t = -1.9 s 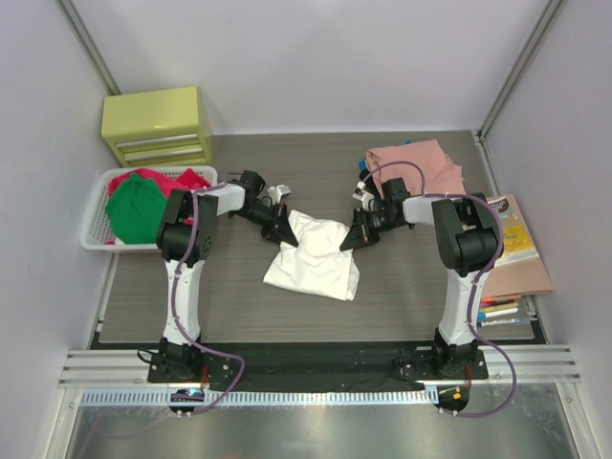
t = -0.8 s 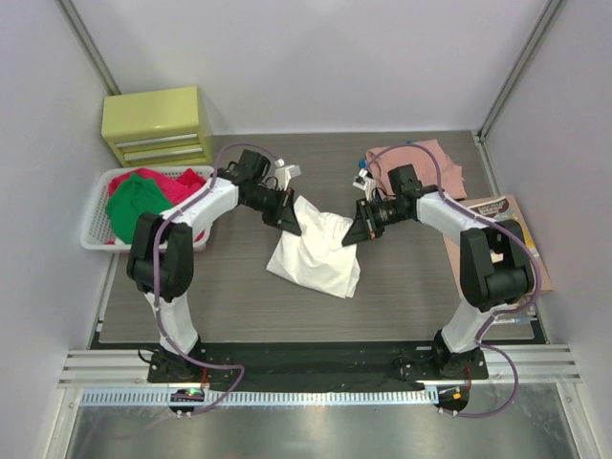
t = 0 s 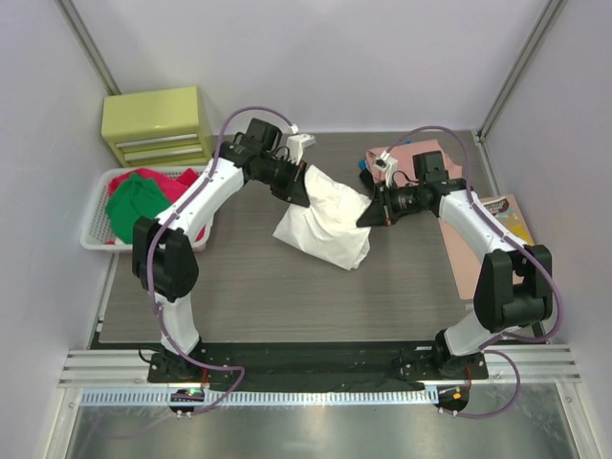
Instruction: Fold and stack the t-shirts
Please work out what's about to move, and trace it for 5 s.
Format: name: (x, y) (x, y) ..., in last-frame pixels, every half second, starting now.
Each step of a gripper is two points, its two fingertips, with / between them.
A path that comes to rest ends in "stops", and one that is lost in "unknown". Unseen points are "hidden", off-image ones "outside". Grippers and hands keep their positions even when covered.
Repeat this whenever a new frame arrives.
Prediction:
white folded t-shirt: (324, 219) (344, 202) (357, 198) (348, 202) (328, 227) (309, 247) (288, 254) (275, 260) (276, 257) stops
robot's left gripper: (309, 204)/(309, 204) (321, 188)/(322, 188) (333, 188)/(333, 189) (322, 203)/(322, 203) (293, 230)/(293, 230) (277, 240)/(277, 240) (255, 247)/(255, 247) (248, 253)/(248, 253) (252, 251)/(253, 251) (241, 234)/(263, 234) (237, 210)/(262, 216)
robot's right gripper: (359, 223)/(359, 223) (377, 203)/(377, 202) (396, 189)/(397, 189) (386, 200)/(386, 200) (364, 221)/(365, 220) (345, 246)/(345, 245) (321, 251)/(321, 250) (310, 254)/(310, 254) (310, 254)/(311, 254) (306, 254)/(321, 237) (315, 229)/(333, 206)

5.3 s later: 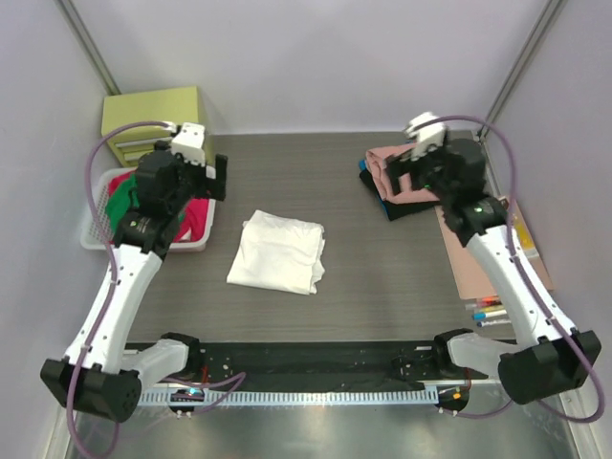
pink folded t-shirt: (415, 172) (415, 172) (415, 172) (412, 182) (405, 201) (404, 209) (405, 210) (405, 211) (411, 229) (417, 245) (419, 246)
blue folded t-shirt: (402, 177) (402, 177) (402, 177) (398, 187) (392, 207) (392, 215) (392, 215) (392, 215) (397, 233) (402, 248) (403, 250)
black folded t-shirt: (409, 186) (409, 186) (409, 186) (407, 197) (404, 219) (404, 228) (404, 228) (404, 228) (410, 246) (415, 263) (416, 264)
robot's left gripper: (188, 165)/(226, 173) (107, 188)/(154, 184) (104, 205)/(149, 199) (110, 205)/(154, 200) (114, 205)/(157, 200) (116, 208)/(158, 203) (126, 212)/(167, 208) (126, 213)/(167, 209) (125, 214)/(167, 210) (129, 215)/(169, 212) (149, 215)/(187, 215)
robot's right gripper: (383, 171)/(416, 151) (394, 179)/(424, 173) (395, 168)/(424, 166) (394, 182)/(421, 180) (392, 220)/(419, 213) (396, 238)/(423, 228) (392, 195)/(419, 185) (388, 212)/(415, 205) (394, 230)/(420, 221) (400, 254)/(427, 243) (404, 183)/(436, 166)

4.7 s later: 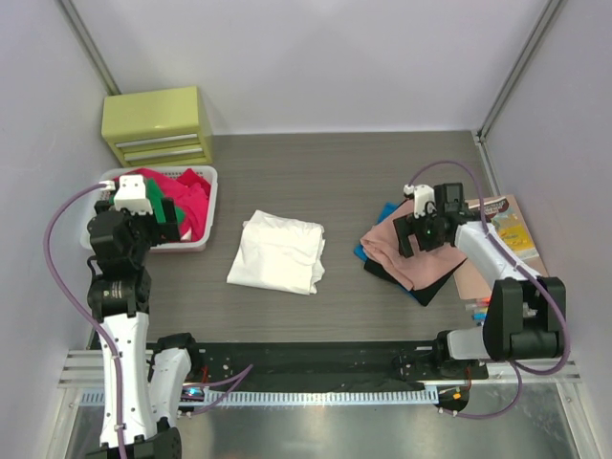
white folded t-shirt: (278, 253) (278, 253) (278, 253) (278, 253) (278, 253) (278, 253) (278, 254) (278, 257) (279, 258) (283, 252) (285, 240)
robot's left gripper: (132, 215)/(172, 212) (189, 212)/(220, 218) (252, 238)/(265, 243) (246, 246)/(265, 245) (238, 244)/(262, 242) (232, 247)/(258, 245) (254, 247)/(273, 242) (264, 249)/(272, 246) (268, 250)/(268, 250) (279, 244)/(279, 244) (283, 233)/(283, 233)
robot's right gripper: (400, 250)/(427, 239) (389, 203)/(415, 184) (342, 252)/(355, 235) (331, 267)/(339, 256) (327, 274)/(333, 265) (323, 276)/(329, 269) (314, 265)/(320, 258) (301, 265)/(308, 257) (306, 266)/(306, 265) (308, 262)/(308, 262) (308, 252)/(308, 251)

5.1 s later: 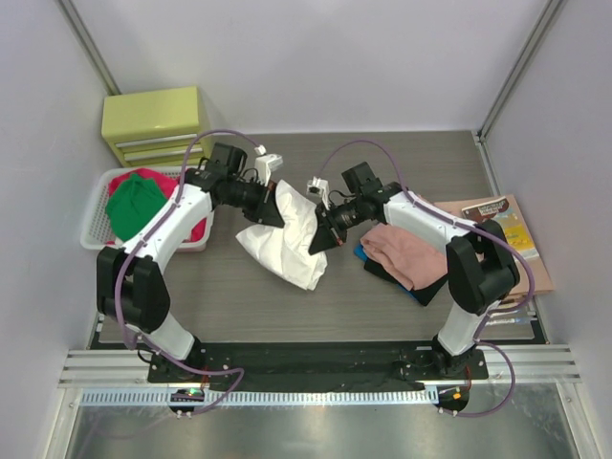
white folded t-shirt: (285, 236) (298, 235) (310, 233) (336, 231) (384, 233) (409, 232) (419, 242) (421, 250) stops
robot's left gripper: (285, 225)/(285, 225) (291, 219)/(291, 219) (298, 218)/(298, 218) (323, 217)/(323, 217) (367, 219)/(367, 219) (392, 216)/(392, 216) (400, 224)/(400, 224) (373, 214)/(379, 220) (365, 225)/(372, 233) (333, 220)/(344, 230) (283, 178)/(283, 178)
robot's right gripper: (310, 252)/(310, 251) (325, 250)/(325, 250) (340, 249)/(341, 248) (364, 246)/(364, 246) (411, 244)/(411, 243) (434, 248)/(435, 248) (448, 253)/(448, 253) (452, 258)/(452, 258) (442, 263)/(464, 253) (463, 243)/(494, 236) (444, 224)/(444, 224)

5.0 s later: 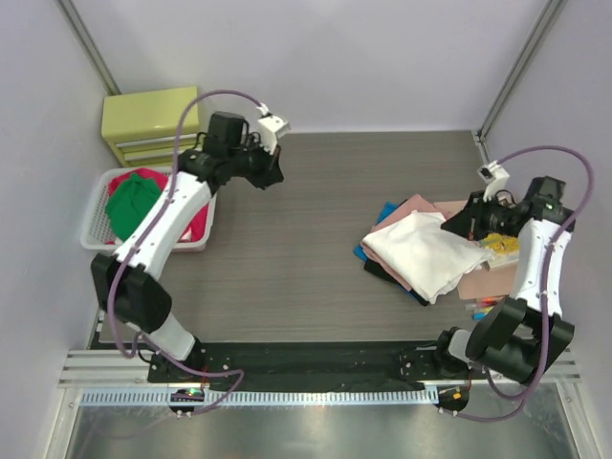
robot's left gripper: (283, 178)/(283, 178) (250, 181)/(250, 181) (251, 188)/(251, 188) (252, 189)/(252, 189) (253, 191)/(253, 191) (253, 192)/(253, 192) (253, 194)/(253, 194) (253, 194)/(253, 194) (253, 197)/(253, 197) (252, 200)/(252, 200) (239, 194)/(262, 203)
robot's right gripper: (444, 224)/(444, 224) (440, 227)/(440, 227) (447, 257)/(447, 257) (445, 262)/(445, 262) (440, 266)/(440, 266) (443, 215)/(443, 215) (422, 260)/(422, 260) (413, 268)/(415, 268) (414, 255)/(414, 255) (419, 244)/(445, 230) (433, 266)/(463, 251)

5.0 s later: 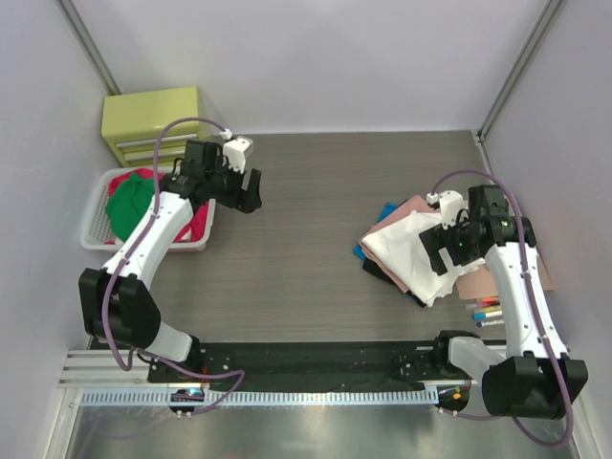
robot's left gripper: (239, 194)/(262, 203) (234, 194)/(261, 205) (234, 194)/(261, 205) (233, 194)/(260, 205) (227, 192)/(256, 204) stops
robot's right gripper: (432, 266)/(463, 251) (411, 263)/(437, 250) (407, 262)/(432, 251) (413, 224)/(442, 207) (412, 263)/(440, 249) (403, 262)/(429, 251) (400, 264)/(426, 256) (396, 257)/(424, 254) (396, 250)/(424, 243) (402, 252)/(431, 243) (401, 259)/(430, 250)

